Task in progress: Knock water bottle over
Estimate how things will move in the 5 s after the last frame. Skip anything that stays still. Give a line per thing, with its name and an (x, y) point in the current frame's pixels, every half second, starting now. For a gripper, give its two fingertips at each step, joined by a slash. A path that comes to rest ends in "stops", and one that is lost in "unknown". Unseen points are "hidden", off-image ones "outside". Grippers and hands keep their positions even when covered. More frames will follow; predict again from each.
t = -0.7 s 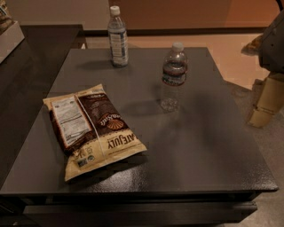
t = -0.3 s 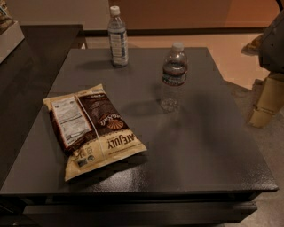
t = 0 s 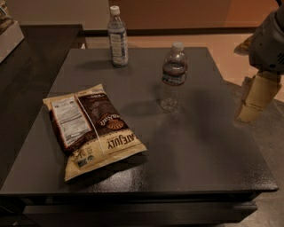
clear water bottle with red-trimmed label: (174, 79) (174, 79) (174, 79) (174, 79) (174, 79) (174, 79) (174, 79) (175, 75) (179, 70) (187, 64) (187, 73)
robot gripper with yellow fingers: (240, 124)/(235, 51) (221, 112)/(227, 50) (204, 102)/(218, 48) (191, 94)/(209, 45) (178, 91)/(198, 45) (167, 91)/(187, 48) (161, 92)/(180, 53) (162, 83)/(172, 66) (167, 75)/(175, 63) (174, 73)/(180, 60) (175, 81)/(180, 67)

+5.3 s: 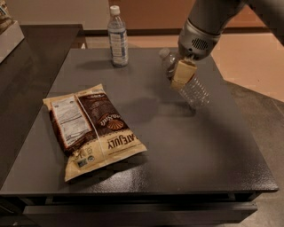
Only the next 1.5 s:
clear water bottle with red-trimmed label: (186, 80) (177, 75) (167, 71) (161, 67)
robot gripper with yellow fingers: (174, 87)/(180, 73) (173, 94)/(179, 70) (171, 100)/(179, 67) (170, 105)/(178, 64)

